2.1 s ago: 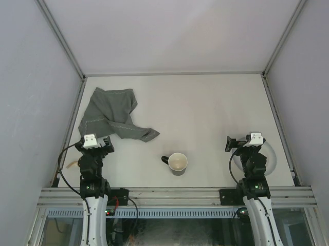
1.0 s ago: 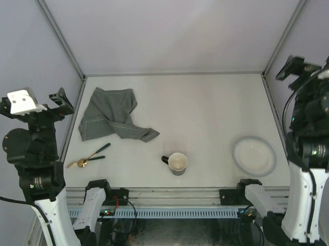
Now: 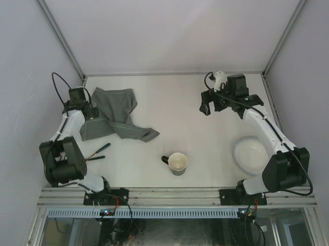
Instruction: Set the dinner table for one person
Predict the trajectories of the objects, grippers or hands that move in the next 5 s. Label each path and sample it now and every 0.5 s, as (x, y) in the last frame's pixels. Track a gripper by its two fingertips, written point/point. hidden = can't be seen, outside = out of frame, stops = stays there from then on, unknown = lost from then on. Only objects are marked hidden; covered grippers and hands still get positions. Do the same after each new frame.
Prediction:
robot's left gripper: (76, 120)/(93, 116) (75, 121)/(90, 114) (76, 118)/(90, 112) (80, 117)/(93, 111) (82, 122)/(93, 118) (86, 121)/(89, 120) (87, 120)/(87, 120) (82, 107)/(82, 107) (83, 115)/(83, 115) stops
robot's right gripper: (200, 110)/(215, 102) (198, 118)/(212, 109) (200, 121)/(213, 112) (201, 122)/(213, 113) (201, 122)/(213, 113) (202, 122)/(214, 114) (202, 122)/(214, 113) (191, 124)/(202, 114) (166, 126)/(174, 119) (152, 133)/(158, 125) (150, 133)/(155, 126)

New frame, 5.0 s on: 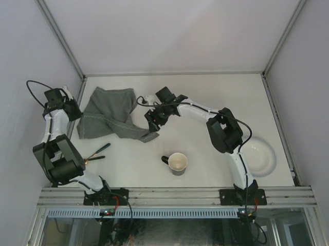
grey cloth placemat: (112, 115) (112, 115) (112, 115) (113, 114) (154, 112) (203, 110) (206, 112) (211, 114) (213, 116) stops
robot's left gripper: (82, 115)/(82, 115) (82, 115)/(82, 115) (81, 115)/(81, 115) (81, 113)/(81, 113) (86, 74)/(86, 74) (109, 85)/(118, 84) (120, 93)/(130, 92) (132, 86)/(143, 86) (182, 81)/(191, 83) (200, 98)/(209, 99) (196, 113)/(205, 111)
robot's right gripper: (150, 132)/(155, 125) (149, 134)/(154, 127) (148, 135)/(152, 130) (155, 130)/(155, 129) (211, 77)/(211, 77) (217, 93)/(217, 93) (221, 99)/(221, 99) (233, 126)/(251, 116) (255, 131)/(278, 125) (257, 135)/(279, 131) (256, 133)/(278, 130)

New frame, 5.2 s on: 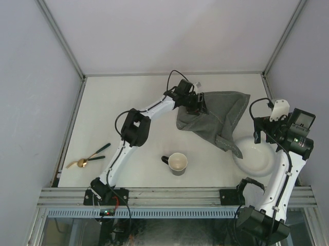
grey cloth placemat: (213, 116) (203, 115) (192, 115) (186, 114) (185, 114) (185, 114) (185, 114) (185, 115) (186, 116) (187, 115) (181, 113)
robot's left gripper: (200, 115)/(209, 114) (206, 124)/(206, 124) (184, 119)/(184, 119) (180, 111)/(190, 112) (180, 103)/(190, 107) (170, 103)/(180, 106) (176, 109)/(186, 112) (178, 113)/(186, 116) (182, 115)/(182, 115) (178, 110)/(178, 110) (167, 110)/(167, 110)
robot's right gripper: (255, 134)/(277, 131) (254, 134)/(276, 131) (250, 132)/(271, 129) (248, 131)/(269, 127) (248, 132)/(269, 128) (247, 130)/(269, 127) (246, 130)/(267, 126) (246, 130)/(266, 126) (245, 130)/(266, 126) (243, 131)/(264, 127) (221, 130)/(237, 123)

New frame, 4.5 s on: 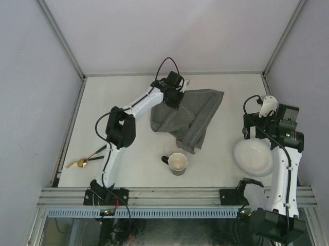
grey cloth placemat: (187, 115) (181, 113) (167, 106) (160, 101) (158, 99) (158, 99) (158, 99) (158, 99) (158, 99) (158, 98) (162, 99)
robot's left gripper: (178, 109)/(178, 109) (165, 110)/(165, 110) (150, 103)/(150, 103) (141, 98)/(141, 98) (137, 96)/(137, 96) (137, 95)/(137, 95) (137, 95)/(137, 95) (136, 95)/(136, 95) (136, 95)/(136, 95) (133, 95)/(133, 95) (134, 98)/(134, 98)
robot's right gripper: (243, 130)/(264, 127) (217, 130)/(233, 123) (184, 128)/(193, 116) (154, 123)/(162, 110) (147, 133)/(156, 121) (138, 136)/(148, 127) (141, 132)/(142, 131) (139, 132)/(145, 128) (141, 132)/(142, 132) (164, 113)/(165, 112) (198, 103)/(199, 103)

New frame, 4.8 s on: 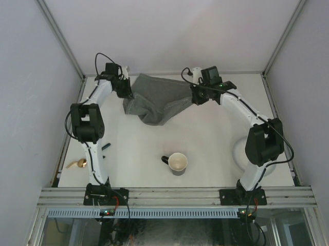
grey cloth placemat: (158, 98) (169, 99) (171, 102) (174, 104) stops
robot's left gripper: (134, 98)/(134, 98) (133, 103)/(133, 103) (136, 108)/(136, 108) (145, 120)/(145, 120) (143, 123)/(149, 123) (145, 97)/(152, 98) (142, 112)/(149, 115) (141, 109)/(147, 114) (148, 107)/(154, 112) (149, 117)/(155, 121) (152, 119)/(152, 119)
robot's right gripper: (192, 102)/(192, 102) (215, 104)/(215, 104) (221, 108)/(221, 108) (219, 123)/(219, 123) (219, 128)/(219, 128) stops

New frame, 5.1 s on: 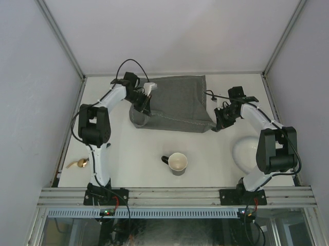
grey cloth placemat: (173, 105) (172, 104) (170, 103) (168, 89) (167, 84) (167, 113) (167, 97) (140, 74) (112, 74) (131, 77) (197, 97)
robot's left gripper: (151, 115)/(151, 115) (139, 107)/(139, 107) (139, 108)/(139, 108) (122, 82)/(122, 82) (105, 66)/(105, 66) (89, 77)/(89, 77) (115, 61)/(115, 61) (104, 42)/(104, 42) (91, 39)/(91, 39) (132, 31)/(132, 31) (215, 58)/(215, 58)
robot's right gripper: (217, 129)/(217, 129) (220, 129)/(220, 128) (205, 136)/(205, 135) (221, 89)/(222, 89) (239, 72)/(239, 71) (252, 74)/(253, 73) (223, 55)/(224, 55) (241, 38)/(241, 38) (249, 36)/(250, 36) (247, 81)/(248, 80) (266, 106)/(266, 106)

